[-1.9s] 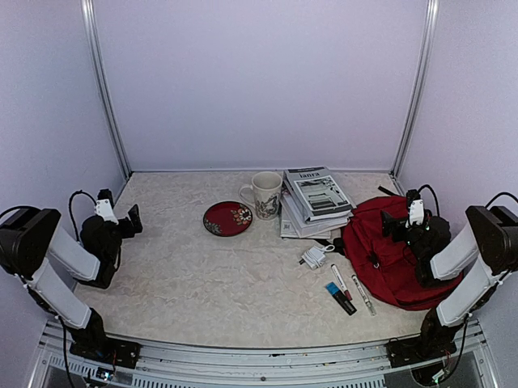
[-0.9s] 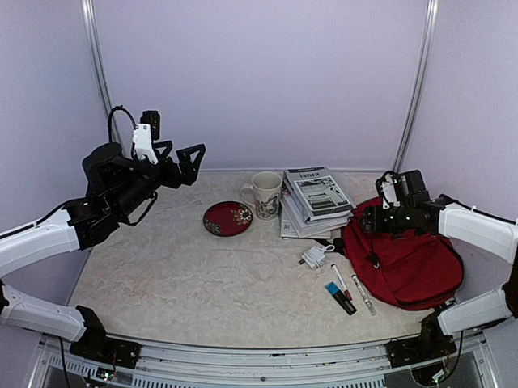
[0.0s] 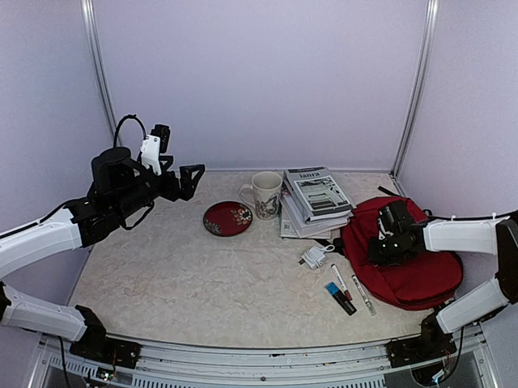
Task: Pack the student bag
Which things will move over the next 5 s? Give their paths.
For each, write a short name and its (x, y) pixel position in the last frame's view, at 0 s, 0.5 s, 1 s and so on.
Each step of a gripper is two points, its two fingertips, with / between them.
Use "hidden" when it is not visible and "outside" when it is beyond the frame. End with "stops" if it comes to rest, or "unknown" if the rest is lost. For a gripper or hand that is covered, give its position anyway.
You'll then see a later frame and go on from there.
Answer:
red backpack: (401, 254) (412, 239) (422, 223) (420, 209) (382, 227) (342, 263) (346, 270) (338, 273) (289, 248) (189, 215) (175, 226)
grey ianra book: (318, 193) (317, 188) (316, 182) (326, 184) (337, 187) stops
black highlighter with blue cap: (341, 298) (341, 298) (341, 298) (341, 298) (341, 298) hidden hidden hidden (330, 297) stops
white pen with clear cap: (363, 294) (363, 294) (363, 294) (363, 294) (363, 294) hidden hidden hidden (342, 293) stops
robot's left gripper: (174, 160)/(204, 169) (174, 163)/(204, 171) (175, 163)/(204, 173) (171, 161)/(201, 170) (179, 166)/(209, 178) (249, 190)/(261, 238) (304, 207)/(301, 250) (311, 228)/(311, 229) (287, 181)/(288, 182) (147, 109)/(148, 110) (117, 97)/(117, 97)
robot's right gripper: (371, 256)/(372, 256) (386, 236)/(386, 236) (414, 170)/(414, 170) (412, 143)/(412, 143) (368, 170)/(368, 170) (315, 196)/(315, 196) (316, 210)/(316, 210) (333, 199)/(336, 187) (358, 172)/(375, 164) (347, 174)/(363, 165) (339, 176)/(354, 166)

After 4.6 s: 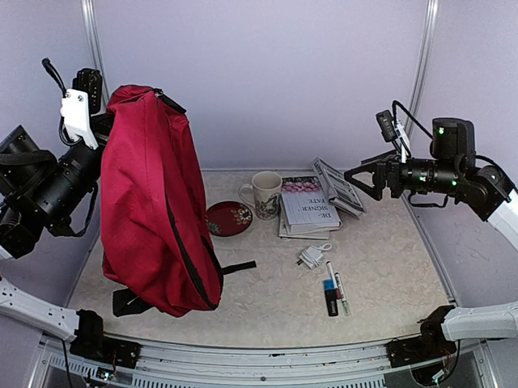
red backpack: (157, 205) (182, 234) (208, 263) (223, 279) (222, 276) (241, 279) (239, 304) (238, 303) (237, 298) stops
robot's left gripper: (135, 111)/(136, 112) (130, 101)/(130, 101) (180, 212)/(181, 213) (192, 264)/(193, 264) (183, 262)/(184, 263) (204, 302)/(222, 320) (208, 270)/(227, 300) (161, 270)/(190, 269) (175, 290)/(199, 289) (172, 286)/(198, 285) (175, 272)/(203, 275)
robot's right gripper: (346, 175)/(362, 165) (335, 178)/(350, 168) (332, 191)/(344, 181) (297, 302)/(305, 286) (262, 327)/(267, 308) (291, 290)/(299, 270) (306, 285)/(323, 256) (309, 296)/(328, 290) (298, 269)/(299, 269) (283, 257)/(297, 247) (237, 344)/(240, 332)

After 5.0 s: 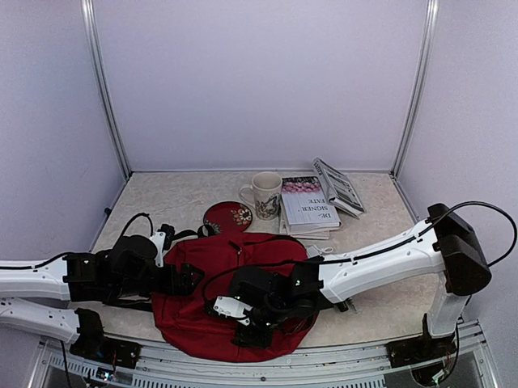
red backpack: (236, 295) (236, 296) (236, 296) (241, 292) (241, 293) (241, 293) (241, 293) (242, 293) (243, 293) (246, 291) (248, 287)
robot's left gripper: (175, 271)/(203, 274) (173, 276)/(201, 280) (181, 280)/(205, 287) (215, 299)/(233, 322) (220, 305)/(236, 328) (222, 307)/(236, 328) (221, 308)/(236, 329) (221, 308)/(236, 329) (227, 308)/(241, 330) (230, 310)/(244, 336) (238, 320)/(238, 321)
robot's right gripper: (237, 344)/(240, 332) (236, 334)/(237, 330) (247, 327)/(247, 327) (258, 316)/(259, 314) (267, 323)/(272, 317) (259, 315)/(262, 311) (257, 317)/(260, 314) (257, 322)/(259, 320) (263, 319)/(263, 319) (281, 314)/(281, 314) (306, 284)/(306, 284)

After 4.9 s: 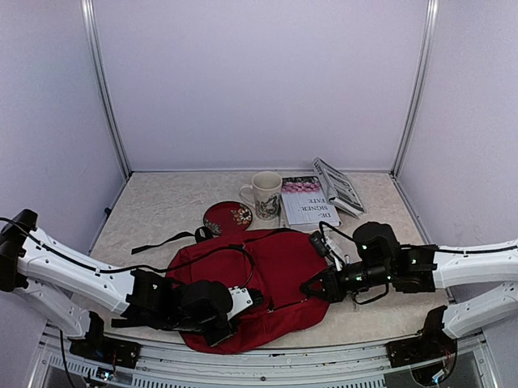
red backpack: (248, 288) (252, 286) (254, 295) (251, 299) (249, 299) (249, 300) (263, 294) (233, 278) (233, 290) (232, 290) (240, 289)
robot's left gripper: (238, 321)/(238, 322) (243, 312)/(243, 313) (241, 299)/(249, 341) (310, 277)/(319, 288) (314, 271)/(324, 280) (314, 286)/(314, 287) (282, 290)/(282, 291) (206, 235)/(214, 246) (237, 276)/(256, 314) (244, 274)/(244, 275) (237, 273)/(238, 274)
robot's right gripper: (302, 288)/(302, 288) (343, 255)/(343, 255) (327, 258)/(327, 258) (324, 255)/(324, 255) (326, 253)/(326, 253) (328, 250)/(328, 250) (323, 206)/(323, 206) (288, 208)/(288, 208) (261, 227)/(261, 227) (267, 219)/(267, 219) (291, 202)/(291, 202)

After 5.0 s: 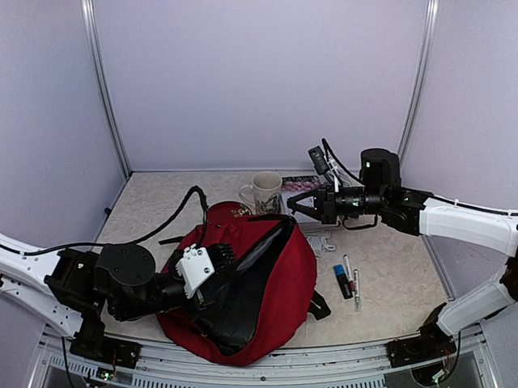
red backpack: (241, 289) (243, 289) (244, 281) (245, 280) (255, 294) (252, 295) (249, 290) stops
grey ianra book: (338, 187) (338, 187) (338, 187) (338, 187) (338, 187) (338, 187) (338, 187) (337, 186) (337, 185) (337, 182) (342, 171)
robot's left gripper: (237, 275)/(238, 276) (211, 242)/(212, 243) (228, 244)/(228, 246) (178, 194)/(179, 195) (239, 253)/(239, 254) (212, 227)/(212, 228) (210, 200)/(210, 201) (214, 203)/(215, 204) (212, 208)/(212, 209) stops
robot's right gripper: (291, 202)/(291, 202) (280, 194)/(280, 194) (265, 194)/(265, 194) (273, 184)/(273, 184) (300, 220)/(300, 220) (300, 215)/(311, 212) (354, 180)/(374, 193) (351, 198)/(358, 223) (341, 193)/(344, 219) (342, 191)/(342, 208) (351, 182)/(352, 187)

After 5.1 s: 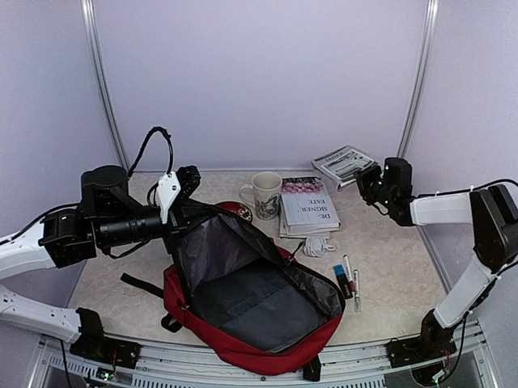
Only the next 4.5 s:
red backpack: (248, 289) (246, 285) (245, 279) (244, 278) (246, 277) (246, 273) (243, 272) (240, 273) (239, 277) (239, 278)
grey ianra book: (345, 167) (341, 163) (326, 206) (317, 266) (293, 274) (273, 254) (250, 252) (242, 263) (245, 277) (246, 280)
robot's left gripper: (214, 211)/(215, 211) (212, 191)/(213, 192) (215, 185)/(215, 186) (222, 184)/(223, 184) (229, 187)/(229, 187) (231, 226)/(231, 227) (234, 219)/(235, 220) (198, 198)/(199, 199) (205, 203)/(205, 204) (216, 207)/(216, 207)
robot's right gripper: (356, 173)/(357, 176) (365, 152)/(366, 153) (373, 212)/(373, 212) (363, 260)/(363, 260) (324, 276)/(324, 276) (289, 247)/(290, 247) (254, 243)/(263, 247) (278, 229)/(299, 227) (339, 197)/(360, 210) (323, 218)/(336, 230)

